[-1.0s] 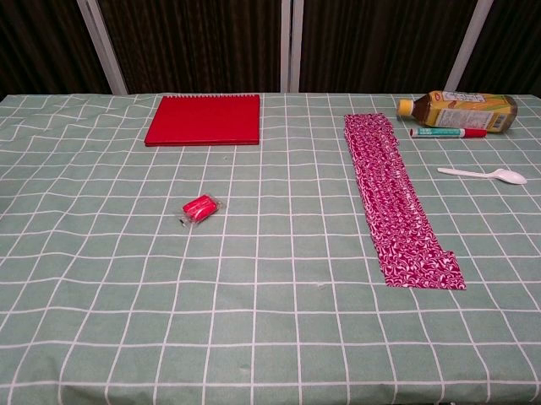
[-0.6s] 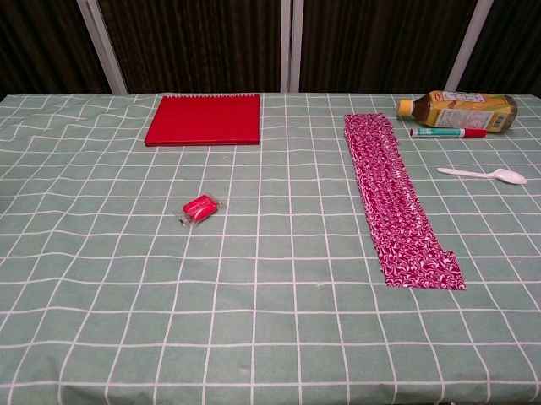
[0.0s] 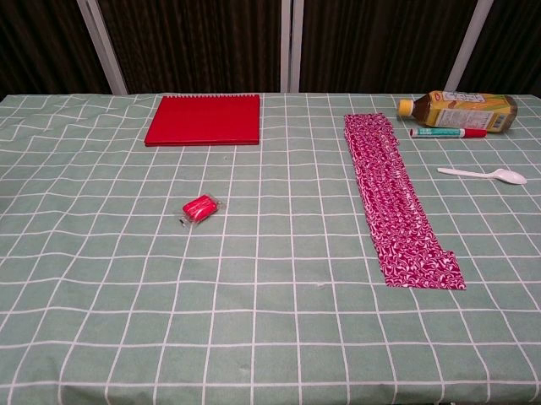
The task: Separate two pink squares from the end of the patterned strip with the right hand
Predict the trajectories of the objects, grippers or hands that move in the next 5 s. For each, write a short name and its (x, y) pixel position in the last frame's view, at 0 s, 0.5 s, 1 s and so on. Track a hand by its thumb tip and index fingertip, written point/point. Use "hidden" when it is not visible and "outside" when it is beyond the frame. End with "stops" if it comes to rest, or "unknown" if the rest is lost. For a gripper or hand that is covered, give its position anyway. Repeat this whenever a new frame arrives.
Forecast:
pink patterned square card: (428, 270) (428, 270) (428, 270) (428, 270) (449, 268) (476, 267) (510, 268) (535, 272) hidden hidden hidden
pink patterned square card: (414, 267) (414, 267) (414, 267) (414, 267) (423, 267) (431, 266) (434, 266) (434, 266) (434, 266) (431, 267) (415, 278)
right robot hand: outside (539, 240)/(493, 208) (526, 292)/(466, 265) (493, 292)/(439, 269) (510, 292)/(455, 269) (533, 292)/(482, 270) (539, 294)/(518, 273) outside (488, 278)/(434, 249) (480, 289)/(425, 260) (468, 303)/(410, 273)

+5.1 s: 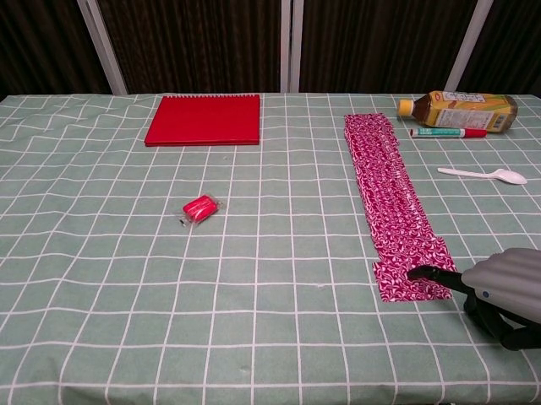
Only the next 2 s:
pink patterned square card: (412, 280) (373, 285) (336, 274) (324, 271) (324, 271)
right robot hand: (466, 306)/(407, 275) (426, 305)/(369, 278) (388, 294)/(334, 267) (364, 269)/(312, 246) (458, 171)/(404, 138)

